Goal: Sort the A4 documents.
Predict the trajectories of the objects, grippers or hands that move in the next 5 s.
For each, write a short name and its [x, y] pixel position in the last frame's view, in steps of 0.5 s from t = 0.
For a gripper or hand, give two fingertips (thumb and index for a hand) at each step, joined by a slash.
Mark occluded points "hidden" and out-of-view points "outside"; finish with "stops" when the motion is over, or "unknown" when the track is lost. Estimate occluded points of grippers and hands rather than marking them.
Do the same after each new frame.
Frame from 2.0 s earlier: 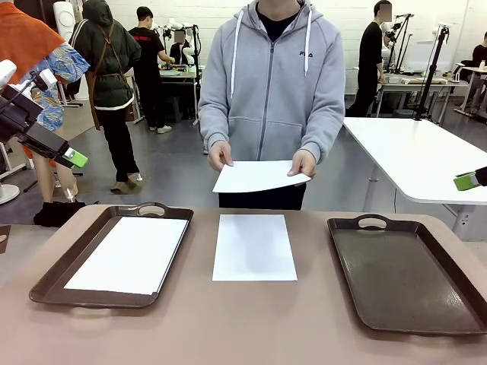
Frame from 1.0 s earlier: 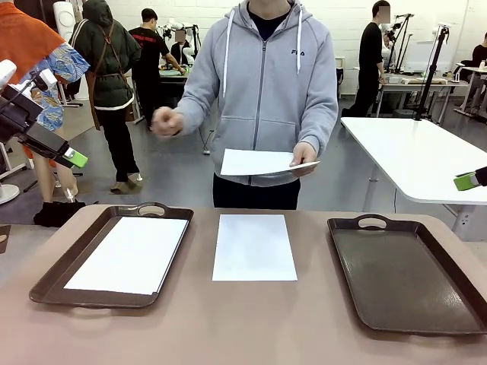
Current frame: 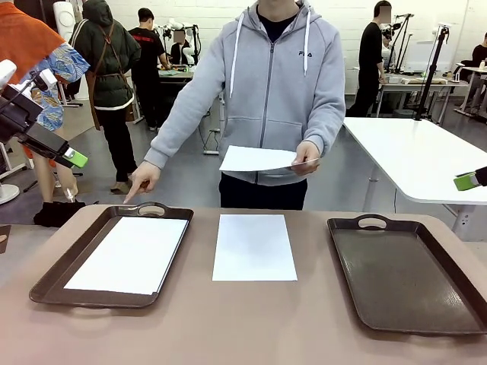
hand on the left: [147, 190]/[124, 203] [148, 190]/[125, 202] [144, 190]/[121, 202] [140, 189]/[117, 202] [138, 190]/[116, 204] [137, 191]/[114, 205] [138, 192]/[115, 206] stops
hand on the right: [293, 163]/[293, 169] [294, 162]/[294, 168] [292, 161]/[290, 166] [290, 160]/[285, 164] [288, 159]/[284, 164] [286, 159]/[282, 164] [288, 158]/[284, 163] [288, 157]/[283, 162] [288, 157]/[284, 162] [288, 158]/[286, 164] [289, 159]/[289, 165]
robot's left gripper: [84, 164]/[75, 165] [84, 164]/[75, 165] [84, 164]/[75, 165] [84, 164]/[75, 165] [84, 164]/[75, 165] [109, 148]/[97, 158] [153, 138]/[138, 157] [180, 136]/[169, 162] [198, 127]/[191, 158] [211, 129]/[206, 161] [223, 129]/[218, 162]

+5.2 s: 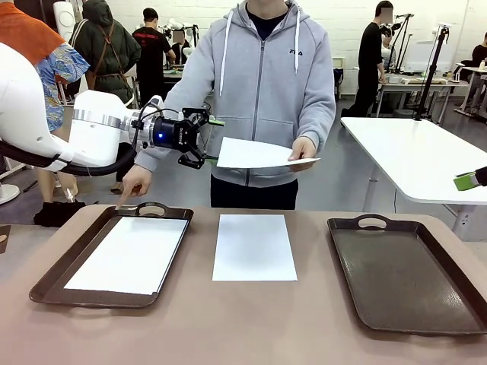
white paper sheet: [263, 154] [263, 155] [263, 156] [263, 156] [263, 158] [264, 159] [264, 161] [264, 163] [263, 165] [249, 178] [219, 193]
hand on the right: [289, 160]/[291, 166] [290, 160]/[292, 167] [290, 161]/[292, 167] [289, 160]/[291, 167] [290, 160]/[295, 165] [290, 159]/[298, 164] [292, 159]/[300, 164] [295, 160]/[301, 166] [298, 162]/[301, 167] [297, 187]/[288, 186] [296, 200]/[301, 203]
robot's left gripper: [225, 127]/[220, 160] [238, 129]/[234, 163] [242, 133]/[239, 163] [245, 142]/[244, 156] [244, 150]/[243, 152] [243, 151]/[243, 151] [243, 152]/[243, 152] [243, 152]/[243, 152] [243, 152]/[243, 152] [241, 154]/[241, 154] [210, 165]/[210, 165]

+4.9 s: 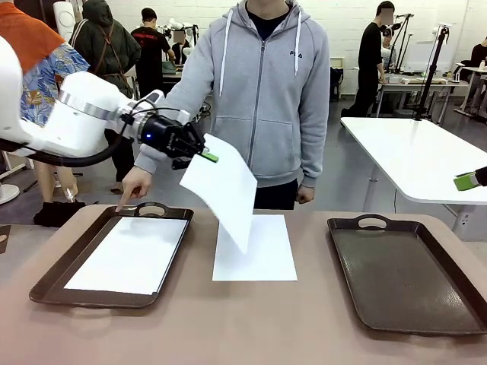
white paper sheet: [228, 189] [182, 211] [152, 219] [137, 223] [139, 225] [141, 230] [136, 242] [129, 246] stops
robot's left gripper: [219, 162]/[218, 162] [176, 181]/[176, 181] [145, 197]/[144, 197] [134, 198]/[133, 199] [141, 201]/[141, 201] [139, 201]/[139, 201] [141, 218]/[141, 218] [123, 222]/[122, 222] [121, 234]/[121, 234] [118, 234]/[118, 234] [118, 241]/[118, 241]

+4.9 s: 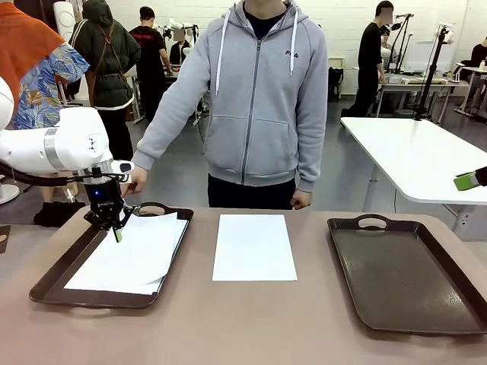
hand on the left: [137, 191]/[115, 205] [139, 191]/[116, 204] [140, 191]/[117, 204] [141, 190]/[118, 204] [141, 190]/[118, 204] [141, 189]/[118, 203] [141, 189]/[118, 203] [193, 186]/[186, 188] [207, 195]/[203, 199] [209, 201]/[204, 205] [208, 202]/[202, 206]
robot's left gripper: [118, 240]/[118, 240] [113, 237]/[113, 237] [113, 233]/[104, 232] [125, 231]/[103, 229] [127, 228]/[97, 225] [127, 225]/[97, 222] [128, 222]/[98, 220] [132, 222]/[101, 222] [130, 223]/[100, 221] [130, 223]/[100, 221] [132, 209]/[102, 207]

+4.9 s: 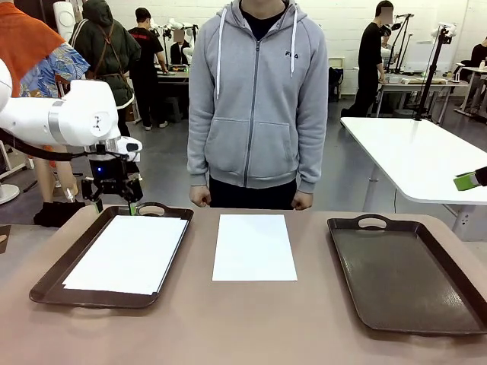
white paper sheet: [253, 247] [253, 247] [253, 247] [253, 247] [253, 247] [253, 247] [253, 247] [253, 247] [253, 247] [253, 246] [259, 208]
hand on the left: [208, 202]/[202, 206] [207, 203]/[202, 206] [207, 203]/[201, 206] [207, 203]/[201, 206] [208, 203]/[202, 206] [207, 203]/[200, 206] [205, 204]/[198, 206] [215, 187]/[211, 196] [225, 209]/[215, 216] [227, 217]/[220, 219] [228, 190]/[223, 193]
hand on the right: [292, 205]/[298, 209] [292, 205]/[297, 209] [291, 206]/[296, 209] [291, 206]/[296, 209] [291, 205]/[297, 209] [291, 205]/[296, 209] [290, 204]/[295, 208] [288, 188]/[288, 196] [279, 201]/[289, 218] [278, 203]/[289, 223] [291, 188]/[292, 207]
robot's left gripper: [132, 215]/[101, 214] [131, 192]/[102, 190] [131, 170]/[114, 160] [127, 183]/[121, 176] [131, 177]/[118, 172] stops

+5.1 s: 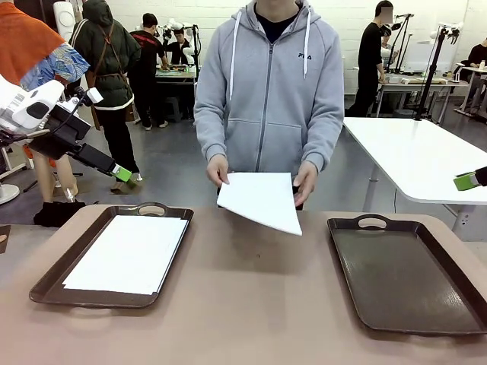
white paper sheet: [260, 199] [266, 172] [265, 168] [264, 161] [264, 153] [269, 148] [274, 148] [274, 151] [273, 152] [271, 152] [269, 152]
hand on the left: [228, 183]/[223, 187] [235, 163]/[227, 167] [233, 160]/[226, 165] [231, 154]/[225, 159] [224, 142]/[222, 148] [155, 177]/[138, 180] [146, 188]/[123, 201] [150, 188]/[126, 203] [150, 188]/[125, 204] [146, 189]/[121, 204] [143, 189]/[119, 205]
hand on the right: [294, 184]/[293, 203] [294, 170]/[303, 175] [294, 167]/[304, 171] [293, 162]/[298, 168] [293, 157]/[292, 163] [298, 154]/[293, 159] [303, 154]/[298, 159] [304, 156]/[303, 163] [304, 156]/[306, 165] [301, 156]/[305, 163] [298, 156]/[305, 162]

